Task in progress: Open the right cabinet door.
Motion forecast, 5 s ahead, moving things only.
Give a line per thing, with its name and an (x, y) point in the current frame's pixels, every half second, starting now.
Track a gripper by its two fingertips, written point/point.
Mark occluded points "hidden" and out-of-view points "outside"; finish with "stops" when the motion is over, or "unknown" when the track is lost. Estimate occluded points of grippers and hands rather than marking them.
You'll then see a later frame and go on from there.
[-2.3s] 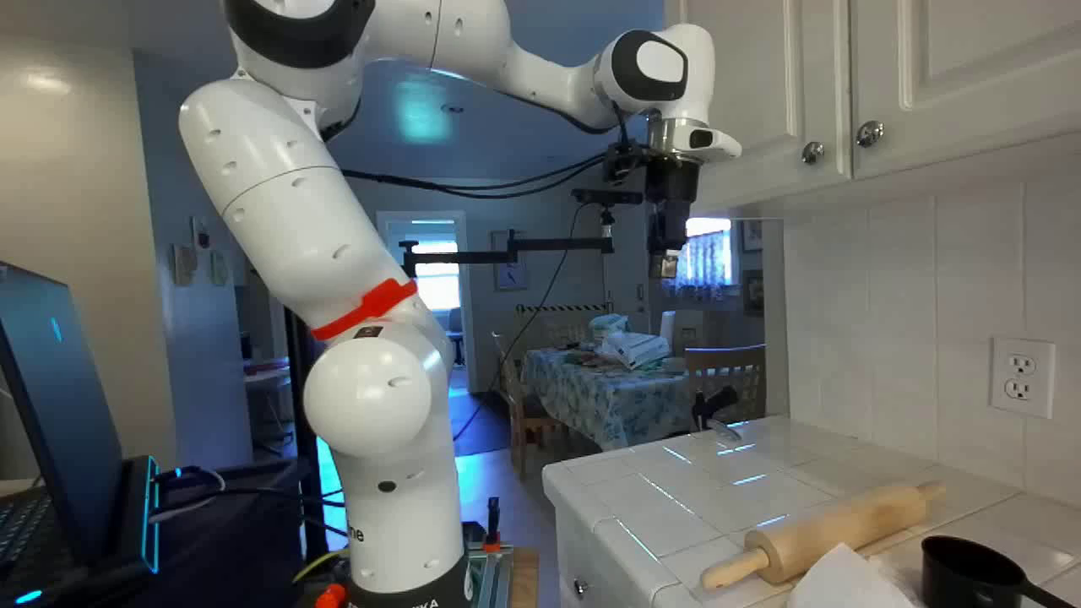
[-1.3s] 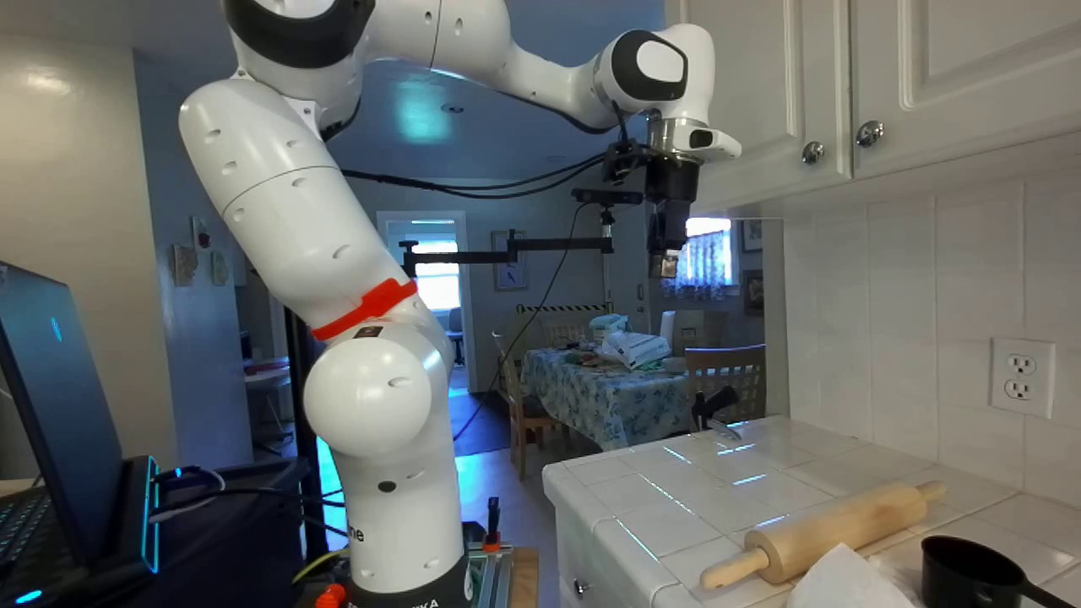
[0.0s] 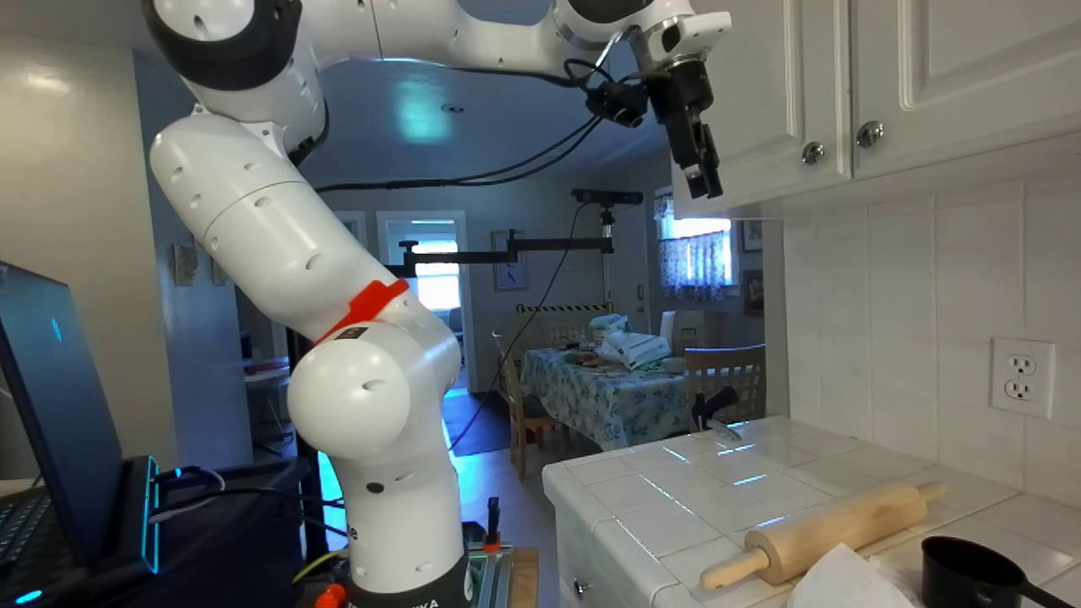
gripper: (705, 194)/(717, 195) (745, 147)/(743, 161) (789, 99)/(755, 133) (845, 77)/(786, 119) (851, 80)/(790, 120) (874, 72)/(809, 112) (877, 101)/(811, 130) (889, 113)/(824, 139) (884, 123)/(843, 138) (889, 119)/(851, 134) (898, 126)/(858, 140)

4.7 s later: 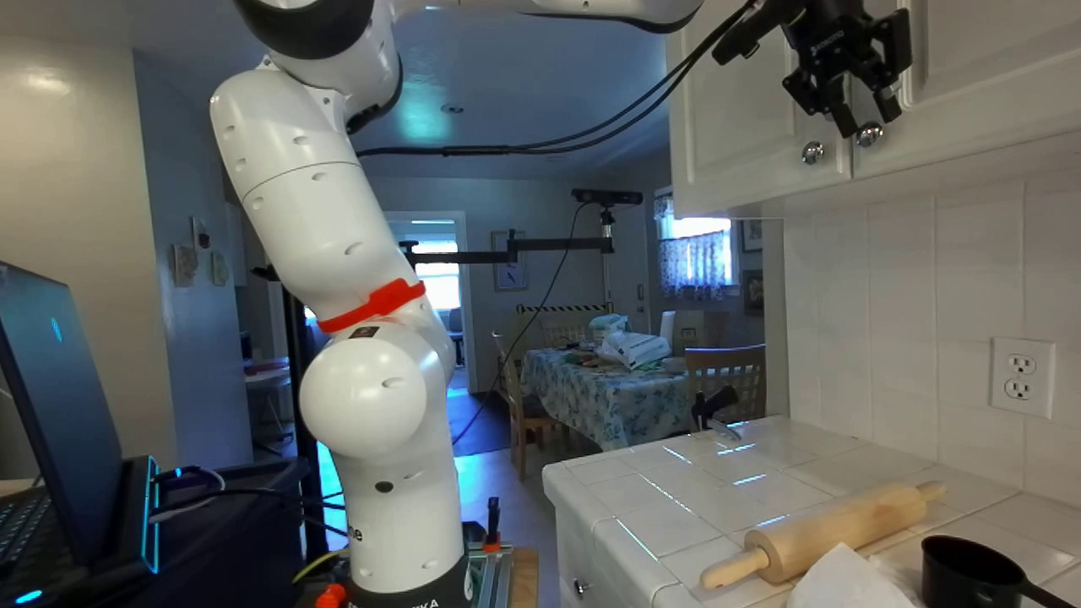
white cabinet door with silver knob: (963, 78) (963, 78) (963, 78) (962, 78) (960, 78) (959, 78) (953, 77) (949, 76) (943, 75) (935, 72) (927, 71)
gripper: (895, 118)/(854, 134) (898, 129)/(859, 142) (890, 133)/(862, 142) (889, 132)/(860, 142) (884, 131)/(854, 143) (881, 130)/(852, 142) (868, 125)/(839, 140) (867, 124)/(837, 140) (854, 120)/(824, 137) (841, 110)/(810, 130) (834, 99)/(801, 123)

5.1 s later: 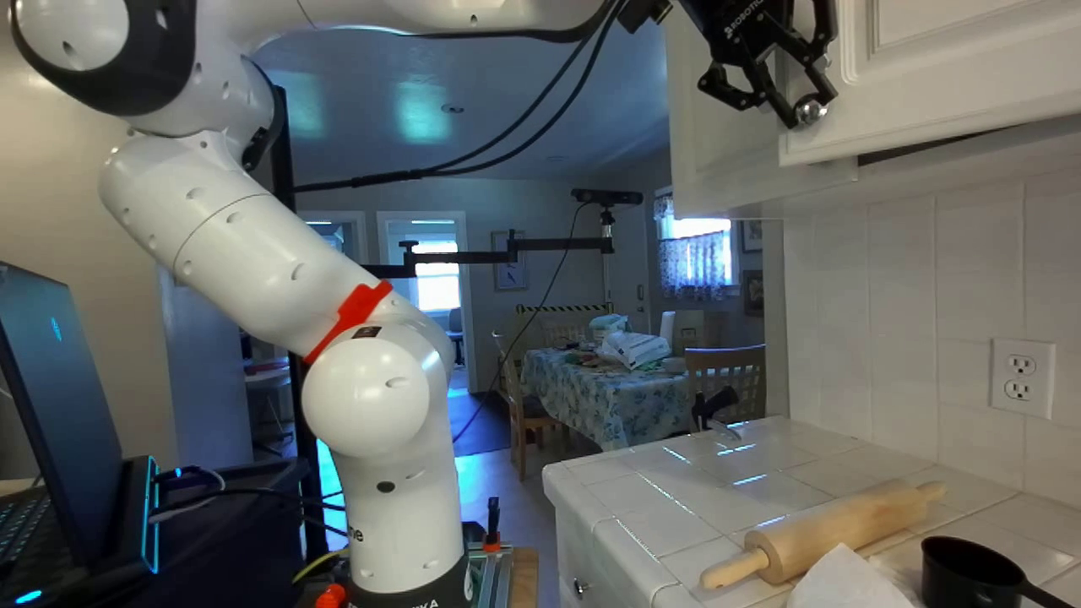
white cabinet door with silver knob: (926, 71) (920, 69) (917, 66) (919, 61) (921, 57) (925, 53) (934, 46) (951, 36) (979, 21) (1017, 5) hidden
gripper: (833, 98)/(800, 122) (832, 88)/(797, 115) (836, 72)/(797, 103) (847, 53)/(804, 87) (877, 28)/(827, 71) (900, 21)/(842, 68) (825, 44)/(768, 91) (784, 80)/(735, 120) (806, 83)/(761, 119) (849, 8)/(752, 108) outside/(772, 67)

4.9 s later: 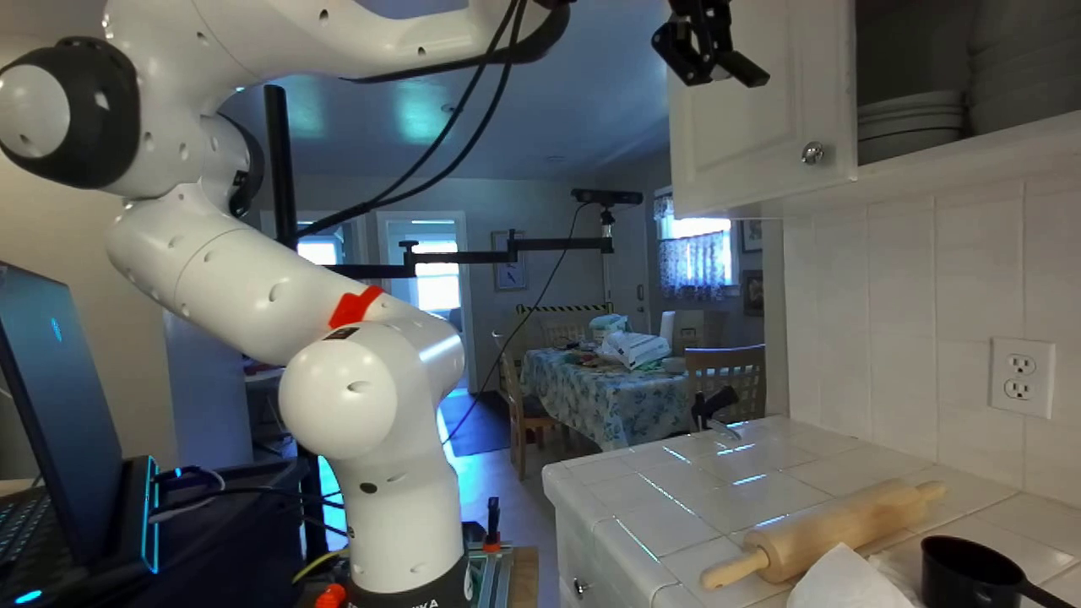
gripper: outside/(767, 72) outside/(819, 17) outside outside outside outside outside outside outside stops

